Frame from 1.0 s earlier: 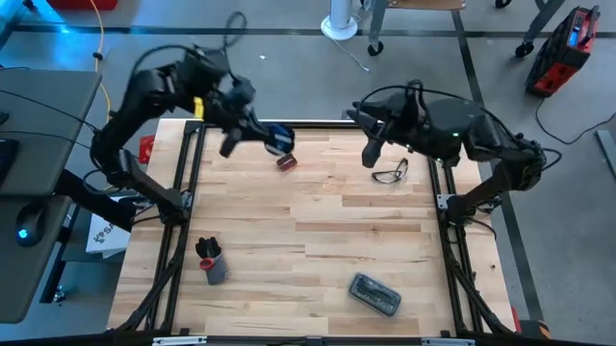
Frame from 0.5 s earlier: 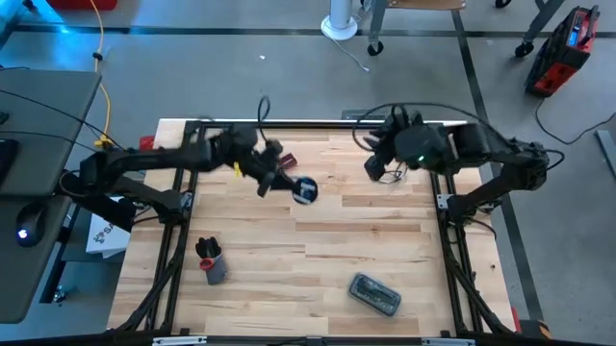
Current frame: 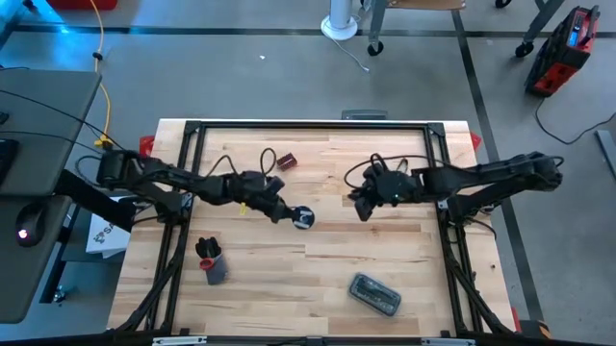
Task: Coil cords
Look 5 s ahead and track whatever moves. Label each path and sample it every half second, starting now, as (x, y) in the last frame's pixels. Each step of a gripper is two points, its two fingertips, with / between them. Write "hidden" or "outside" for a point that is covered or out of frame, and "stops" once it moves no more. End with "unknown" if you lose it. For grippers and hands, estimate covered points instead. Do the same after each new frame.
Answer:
round blue and black tape measure: (303, 217) (313, 216) (316, 213) (312, 220) (308, 218) stops
robot's left gripper: (297, 216)/(297, 216) (306, 214)/(306, 214) (309, 212)/(310, 212) (305, 224)/(307, 223) (299, 220)/(301, 219) (287, 215)/(289, 215) (267, 164)/(267, 164) (256, 183)/(256, 183) (255, 192)/(255, 192) stops
robot's right gripper: (350, 194)/(353, 191) (346, 196)/(350, 193) (346, 197)/(349, 194) (346, 199)/(349, 196) (350, 196)/(353, 192) (352, 192)/(355, 188) (386, 158)/(386, 158) (365, 175)/(365, 175) (359, 192)/(359, 192) (363, 199)/(363, 199) (370, 199)/(370, 199)

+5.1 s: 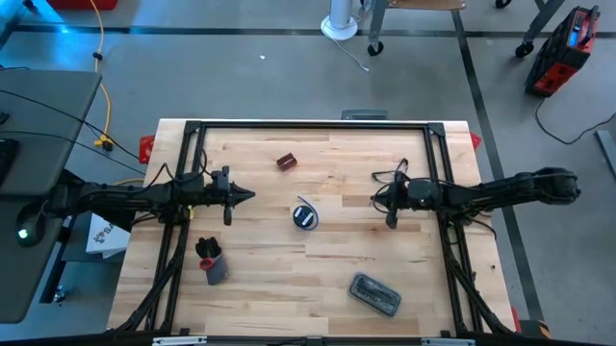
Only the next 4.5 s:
robot's left gripper: (255, 195)/(255, 195) (253, 194)/(253, 194) (243, 189)/(243, 189) (243, 195)/(243, 196) stops
robot's right gripper: (370, 198)/(370, 198) (373, 198)/(373, 198) (385, 188)/(385, 188) (387, 196)/(387, 196) stops

